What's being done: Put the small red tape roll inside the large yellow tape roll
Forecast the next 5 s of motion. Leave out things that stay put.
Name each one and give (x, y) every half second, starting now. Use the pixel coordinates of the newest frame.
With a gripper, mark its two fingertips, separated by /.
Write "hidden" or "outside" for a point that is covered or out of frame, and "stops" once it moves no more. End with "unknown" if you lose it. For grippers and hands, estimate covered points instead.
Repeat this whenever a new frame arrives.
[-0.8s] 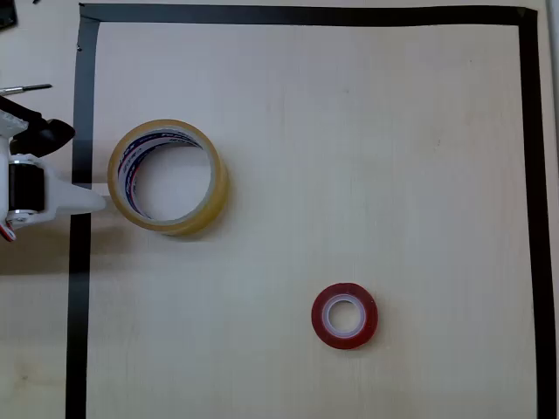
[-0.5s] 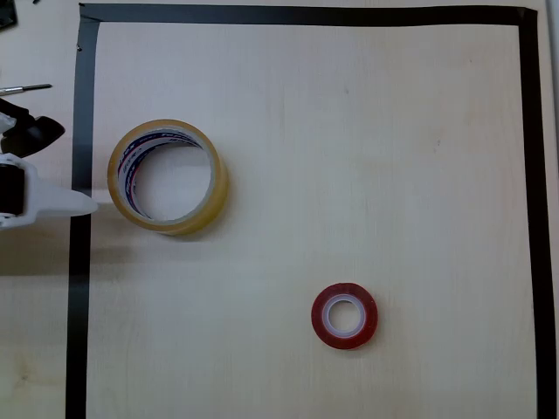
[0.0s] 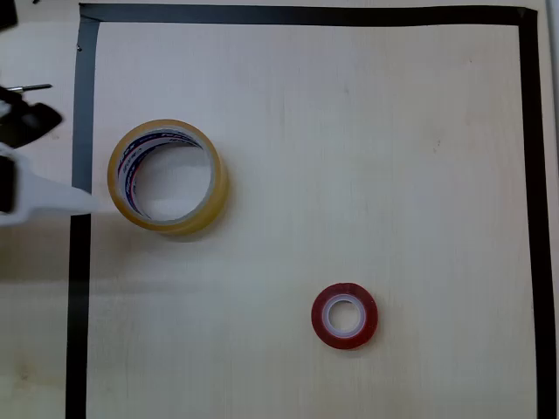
small red tape roll: (344, 316) (344, 316) (344, 316) (344, 316) (344, 316) (339, 314) (303, 303) (295, 296) (249, 223) (191, 191) (146, 161)
gripper: (101, 206)/(101, 206) (231, 246)/(264, 247) (291, 296)/(340, 306) (299, 298)/(355, 310) (302, 308)/(362, 324) (286, 311)/(347, 328) (260, 297)/(283, 303) (255, 301)/(266, 304) (213, 228)/(227, 228) (126, 195)/(139, 195) (108, 170)/(122, 168)

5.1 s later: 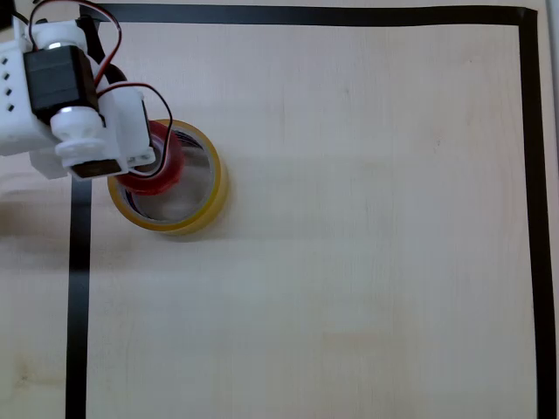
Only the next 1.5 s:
small red tape roll: (148, 158) (172, 194) (162, 186) (162, 186)
gripper: (109, 167)/(128, 165) (111, 170)/(154, 164) (61, 220)/(61, 220) (105, 231)/(105, 231)

